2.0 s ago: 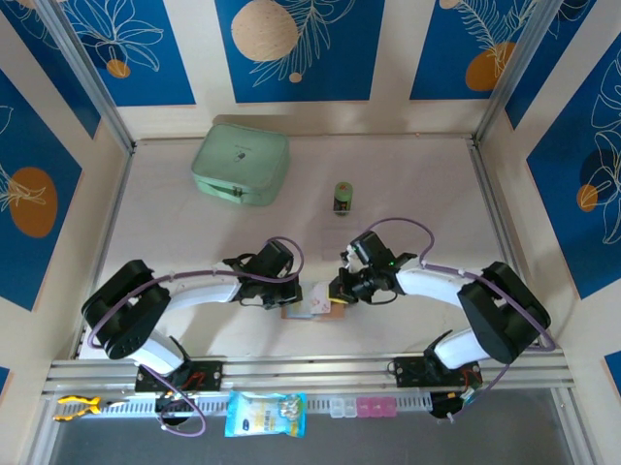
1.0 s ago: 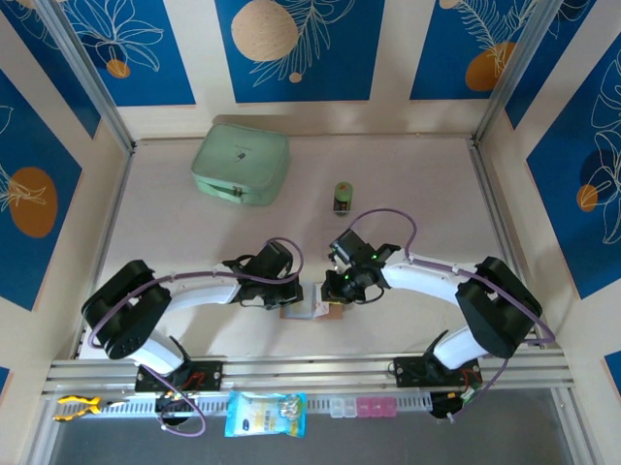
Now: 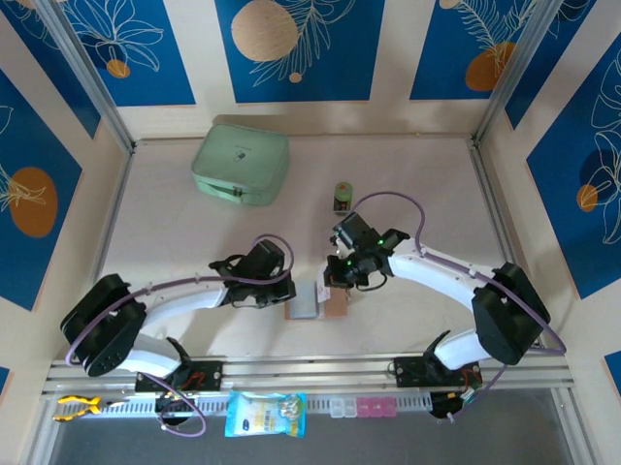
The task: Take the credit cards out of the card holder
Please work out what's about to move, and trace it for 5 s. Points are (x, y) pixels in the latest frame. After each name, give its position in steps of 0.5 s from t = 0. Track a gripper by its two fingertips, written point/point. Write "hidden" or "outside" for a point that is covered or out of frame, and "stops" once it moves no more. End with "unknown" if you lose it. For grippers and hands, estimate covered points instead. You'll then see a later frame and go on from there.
white patterned credit card: (326, 284) (328, 264) (335, 238) (342, 232) (344, 238) (341, 246) (341, 246) (341, 246) (341, 246) hidden hidden
robot's left gripper: (293, 287)/(293, 287) (287, 287)/(287, 287) (282, 284)/(282, 284) (278, 282)/(278, 282) (277, 281)/(277, 281) (277, 281)/(277, 281) (278, 281)/(279, 281) (283, 283)/(283, 283) (287, 286)/(287, 286) (286, 294)/(286, 294) (285, 295)/(285, 295)
robot's right gripper: (334, 276)/(334, 276) (338, 257)/(339, 257) (348, 233)/(348, 233) (356, 228)/(357, 227) (358, 232)/(358, 232) (358, 231)/(360, 226) (353, 222)/(356, 218) (337, 243)/(339, 242) (319, 261)/(322, 261) (314, 278)/(321, 279) (307, 286)/(316, 288)

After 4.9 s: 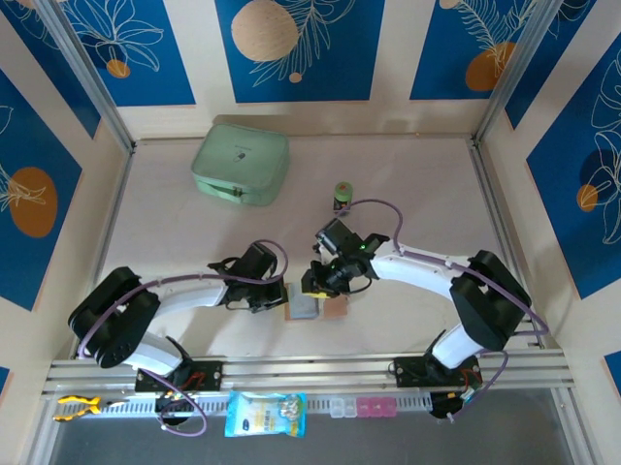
robot's right gripper: (309, 284)/(317, 285) (307, 292)/(315, 294) (309, 291)/(317, 292) (314, 290)/(322, 291) (309, 285)/(314, 286) (308, 288)/(313, 289) (312, 292)/(318, 293) (317, 293)/(322, 294) stops

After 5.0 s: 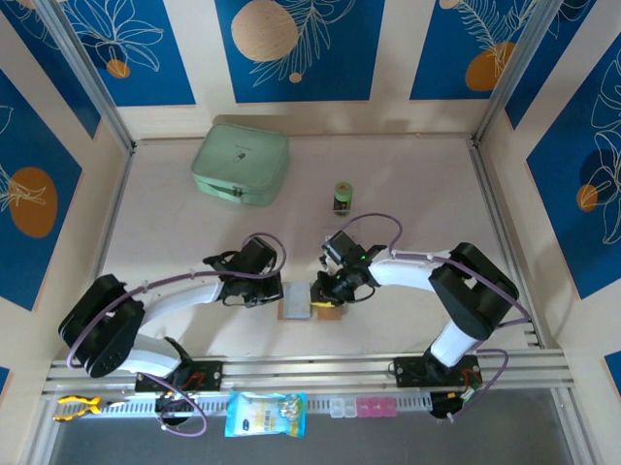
robot's left gripper: (279, 289)/(279, 289) (283, 293)/(283, 293) (284, 293)/(284, 293) (284, 293)/(284, 293) (286, 286)/(289, 284) (295, 290)/(302, 288) (304, 287)/(309, 285) (316, 286)/(328, 282) (324, 290)/(338, 286) (308, 279)/(319, 274) (288, 291)/(293, 289)
robot's right gripper: (318, 294)/(322, 295) (310, 290)/(315, 291) (306, 293)/(311, 294) (313, 293)/(319, 294) (316, 295)/(321, 296) (316, 294)/(321, 296) (318, 287)/(323, 288) (340, 270)/(345, 271) (352, 269)/(357, 272) (333, 273)/(338, 275) (314, 283)/(319, 284)

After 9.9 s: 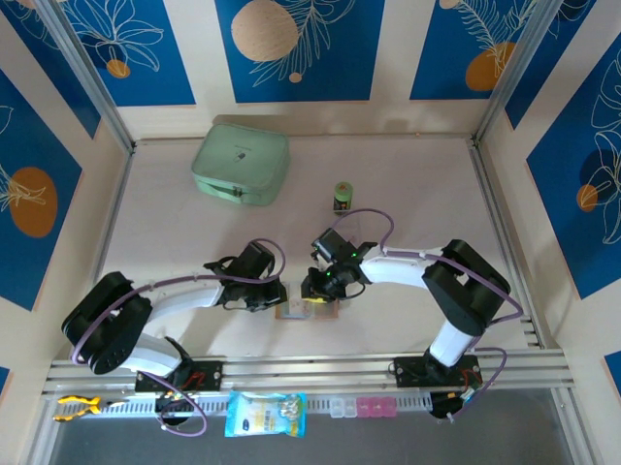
white floral credit card: (300, 299) (301, 299) (301, 299) (302, 299) (302, 299) (306, 293) (316, 279) (326, 264) (332, 247) (337, 235) (341, 235)
robot's right gripper: (309, 289)/(315, 290) (310, 284)/(317, 286) (314, 286)/(321, 288) (314, 289)/(320, 290) (311, 288)/(315, 290) (315, 287)/(317, 288) (327, 284)/(327, 285) (337, 259)/(337, 259) (340, 237)/(340, 236) (353, 221)/(353, 221) (353, 227)/(353, 227)

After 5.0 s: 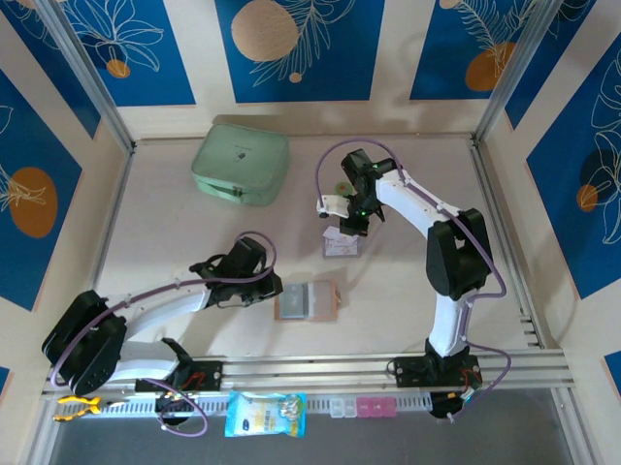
robot's left gripper: (277, 283)/(279, 282) (276, 282)/(278, 281) (274, 282)/(277, 281) (276, 288)/(277, 288) (275, 294)/(275, 294) stops
robot's right gripper: (353, 227)/(353, 227) (356, 230)/(356, 226) (346, 225)/(347, 221) (327, 239)/(330, 237) (313, 262)/(315, 262) (299, 280)/(303, 280) (297, 287)/(304, 288) (297, 292)/(305, 294) (297, 293)/(305, 294) (300, 292)/(308, 293) (305, 293)/(312, 294)

